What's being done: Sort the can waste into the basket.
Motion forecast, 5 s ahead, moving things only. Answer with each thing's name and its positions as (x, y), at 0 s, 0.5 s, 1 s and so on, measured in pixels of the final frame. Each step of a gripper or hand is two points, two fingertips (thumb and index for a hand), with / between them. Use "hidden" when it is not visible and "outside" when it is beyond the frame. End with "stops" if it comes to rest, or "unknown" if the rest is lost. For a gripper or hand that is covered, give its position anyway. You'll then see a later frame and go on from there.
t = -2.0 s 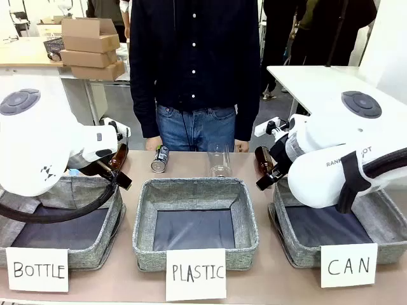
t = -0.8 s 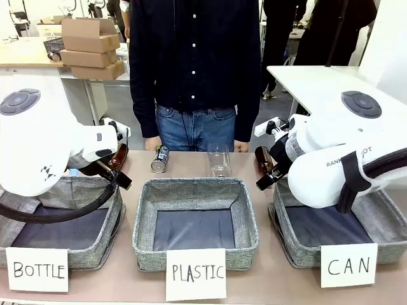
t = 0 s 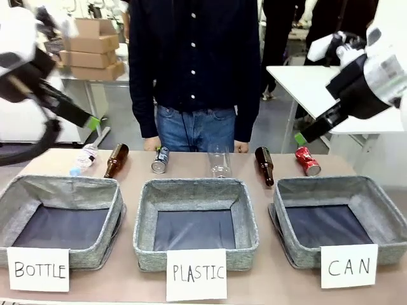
brown glass bottle: (116, 160) (116, 160) (116, 160) (115, 160) (130, 140) (177, 2) (158, 10) (61, 203) (67, 223) (71, 226) (71, 226)
hand on the left: (159, 151)/(154, 156) (159, 151)/(154, 156) (162, 139)/(156, 146) (125, 150)/(107, 154) (139, 139)/(121, 146) (178, 3)/(179, 9) (169, 10)/(155, 14) (72, 195)/(41, 204) (81, 210)/(44, 218) (159, 135)/(155, 140) (148, 144)/(143, 149)
hand on the right: (236, 152)/(241, 156) (235, 152)/(240, 156) (235, 151)/(240, 155) (233, 151)/(238, 155) (233, 151)/(238, 155) (231, 153)/(236, 158) (232, 154)/(237, 158) (233, 150)/(238, 153) (235, 149)/(241, 152) (227, 152)/(232, 156) (221, 152)/(226, 156)
robot's left gripper: (93, 123)/(67, 101) (95, 107)/(77, 100) (38, 80)/(46, 108) (42, 87)/(48, 119) (34, 84)/(42, 116) stops
robot's right gripper: (323, 121)/(298, 137) (319, 126)/(299, 126) (363, 122)/(373, 91) (361, 126)/(371, 94) (354, 123)/(343, 100) (344, 140)/(317, 135) (343, 139)/(316, 134) (323, 150)/(298, 148) (314, 158)/(290, 156) (317, 165)/(293, 163) (316, 164)/(293, 162)

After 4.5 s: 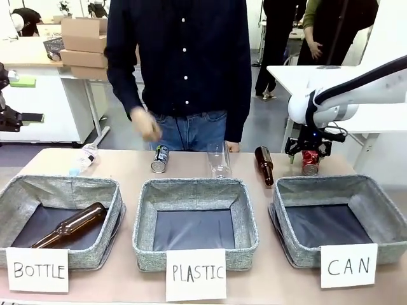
crushed red can: (310, 161) (308, 161) (307, 161) (307, 161) (316, 129) (350, 156) (352, 179) (334, 198) (319, 214) (314, 220) (314, 220)
large clear plastic bottle: (219, 163) (219, 163) (219, 163) (219, 163) (219, 163) (205, 67) (197, 18) (194, 33) (192, 170) (192, 225) (193, 225)
hand on the left: (159, 135)/(155, 140) (148, 144)/(143, 149) (137, 153)/(132, 158) (151, 152)/(146, 157) (156, 152)/(151, 157) (157, 152)/(152, 157) (157, 152)/(152, 157) (156, 152)/(151, 156) (153, 150)/(148, 154) (149, 150)/(144, 154) (145, 151)/(140, 156)
hand on the right: (227, 152)/(232, 156) (221, 152)/(226, 156) (216, 151)/(221, 156) (221, 150)/(226, 154) (208, 138)/(231, 154) (214, 63)/(200, 71) (202, 22)/(191, 27) (182, 33)/(198, 40) (181, 167)/(203, 181) (190, 191)/(209, 208) (210, 162)/(219, 170)
robot's right gripper: (317, 165)/(293, 163) (316, 164)/(293, 162) (311, 168)/(298, 167) (310, 168)/(299, 167) (314, 139)/(302, 137) (356, 161)/(353, 164) (355, 171)/(357, 179) (350, 161)/(354, 173) (348, 157)/(354, 171) (335, 137)/(340, 133) (339, 113)/(344, 81)

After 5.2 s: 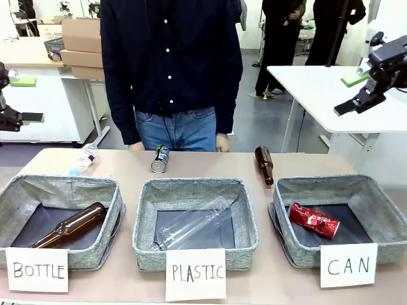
brown glass bottle: (265, 165) (265, 165) (265, 165) (265, 165) (265, 165) (265, 165) (246, 100) (216, 29) (202, 11) (200, 11) (199, 12)
black and silver can: (160, 159) (160, 159) (160, 159) (160, 159) (160, 159) (160, 159) (160, 159) (160, 159) (161, 156) (162, 152) (144, 151)
hand on the left: (144, 152)/(139, 157) (144, 152)/(139, 157) (144, 152)/(139, 157) (155, 151)/(150, 157) (159, 151)/(154, 157) (160, 151)/(155, 157) outside outside outside outside outside
hand on the right: (218, 151)/(223, 154) (218, 151)/(223, 154) (218, 151)/(223, 154) (220, 151)/(226, 153) (249, 149)/(265, 152) (255, 159)/(272, 161) (237, 100)/(246, 97) (207, 30)/(214, 28) (194, 12)/(201, 14) (193, 12)/(197, 14) (191, 12)/(195, 15)
robot's left gripper: (35, 85)/(43, 117) (35, 85)/(43, 117) (35, 85)/(43, 117) (66, 92)/(61, 119) (149, 124)/(124, 132) (158, 134)/(133, 141) (169, 162)/(145, 166) (175, 160)/(153, 162) (165, 164)/(165, 164) (170, 162)/(159, 164) (166, 142)/(155, 145)

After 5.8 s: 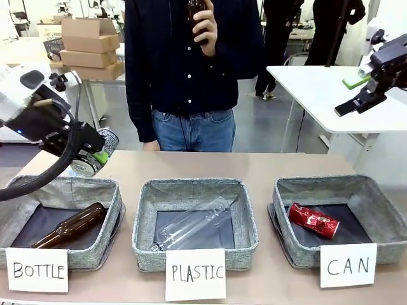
brown glass bottle: (197, 13) (197, 13) hidden (198, 15) (199, 14) (199, 14) hidden hidden (199, 13) (193, 15) (152, 33)
crushed red can: (314, 220) (314, 220) (314, 220) (314, 220) (315, 217) (316, 213) stops
black and silver can: (95, 152) (146, 163) (308, 200) (340, 196) (338, 212) (328, 233) (324, 236) (321, 234) stops
hand on the left: (159, 151)/(154, 157) (159, 151)/(154, 157) (160, 152)/(155, 157) (161, 152)/(156, 157) (161, 152)/(156, 158) (160, 152)/(155, 158) (161, 152)/(155, 158) (161, 152)/(156, 158) (171, 146)/(165, 149) (184, 15)/(194, 36) (155, 31)/(147, 40)
hand on the right: (189, 14)/(194, 17) (189, 15)/(194, 18) outside (191, 16)/(195, 20) (191, 16)/(195, 19) (191, 15)/(195, 19) outside outside (191, 15)/(195, 18) (199, 1)/(189, 17) (215, 84)/(213, 93)
robot's left gripper: (107, 160)/(95, 162) (143, 170)/(133, 171) (296, 215)/(285, 204) (356, 209)/(345, 196) (354, 204)/(344, 192) (357, 206)/(341, 188) (351, 203)/(328, 179) (259, 161)/(231, 154) (150, 89)/(130, 108) (63, 65)/(63, 103) (101, 72)/(92, 103)
robot's right gripper: (338, 112)/(345, 84) (361, 82)/(370, 53) outside outside outside outside outside outside (340, 121)/(354, 91) (313, 105)/(326, 59) (317, 111)/(332, 68)

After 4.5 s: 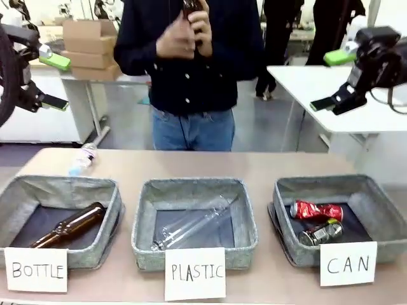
brown glass bottle: (193, 15) (152, 33) (103, 81) (42, 219) (45, 226) stops
small water bottle with blue cap: (84, 159) (84, 159) (84, 159) (84, 159) (84, 159) (84, 159) (90, 158) (99, 156) (109, 154) (190, 26) (173, 67)
hand on the left: (184, 15)/(194, 36) (155, 31)/(147, 40) (115, 78)/(93, 77) (59, 199)/(36, 197) (104, 135)/(93, 142) (127, 148)/(120, 154) (133, 153)/(123, 157) (126, 154)/(110, 155) (120, 155)/(97, 152) (183, 21)/(191, 30) (176, 63)/(169, 70)
hand on the right: (199, 1)/(189, 17) (215, 84)/(213, 93) (227, 150)/(231, 154) (220, 150)/(226, 153) (221, 150)/(226, 153) (214, 151)/(220, 155) (214, 151)/(220, 156) (219, 151)/(224, 155) (223, 151)/(228, 155) stops
robot's left gripper: (63, 65)/(63, 103) (101, 72)/(92, 103) (97, 71)/(88, 102) stops
robot's right gripper: (313, 105)/(326, 59) (317, 111)/(332, 68) stops

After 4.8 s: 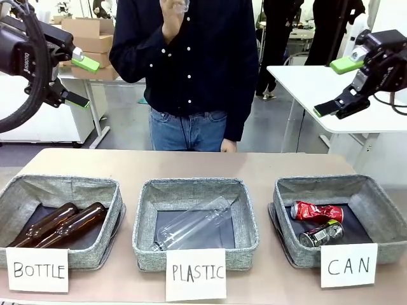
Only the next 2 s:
small water bottle with blue cap: (180, 1) (162, 166) (161, 188) (161, 209) (161, 226)
hand on the left: (177, 1)/(184, 3) (176, 156)/(147, 171) (166, 154)/(146, 166) (156, 152)/(144, 161) (149, 151)/(143, 157)

